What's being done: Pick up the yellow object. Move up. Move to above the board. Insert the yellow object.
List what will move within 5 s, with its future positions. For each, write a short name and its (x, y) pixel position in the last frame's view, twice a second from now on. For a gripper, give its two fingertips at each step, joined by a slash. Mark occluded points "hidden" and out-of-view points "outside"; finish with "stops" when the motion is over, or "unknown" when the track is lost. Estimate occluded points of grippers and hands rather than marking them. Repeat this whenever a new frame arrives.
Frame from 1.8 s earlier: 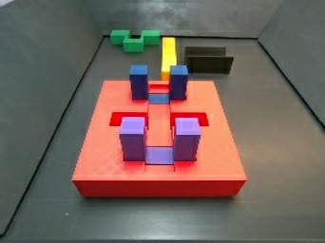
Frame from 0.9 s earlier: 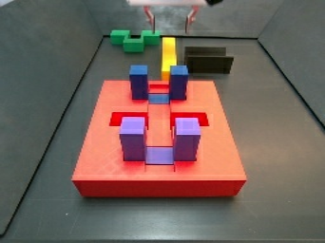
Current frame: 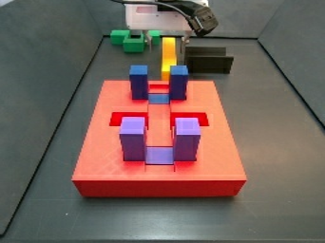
yellow bar: (169, 58) (169, 58) (167, 58) (166, 58) (165, 54) (165, 49) (164, 44) hidden hidden hidden hidden
gripper: (181, 52)/(153, 52) (180, 58)/(152, 58) (179, 61)/(152, 61) (172, 62)/(160, 61) (171, 62)/(158, 61) (170, 61)/(158, 61) (171, 48)/(158, 48) (173, 2)/(158, 2) outside outside outside

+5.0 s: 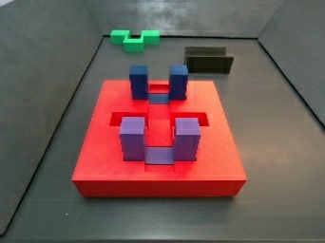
yellow bar: hidden hidden (152, 10) (153, 48) (159, 74) (163, 81) (160, 82) (164, 85) (159, 91) (156, 98) (158, 102)
gripper: outside outside (168, 3)/(138, 2) (164, 58)/(137, 57) (169, 75)/(144, 75) (175, 81)/(151, 82) (170, 83)/(146, 83) (174, 86)/(150, 86) (171, 90)/(147, 90) (168, 97)/(144, 97) (169, 101)/(146, 101)

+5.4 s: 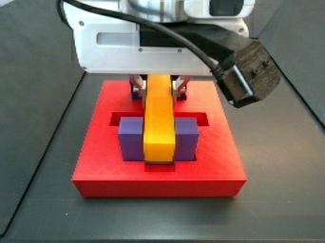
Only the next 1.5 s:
yellow bar: (159, 105) (160, 110) (161, 115) (162, 118)
gripper: (170, 105)/(147, 105) (168, 112)/(146, 111) (168, 115)/(147, 114) (171, 117)/(150, 117)

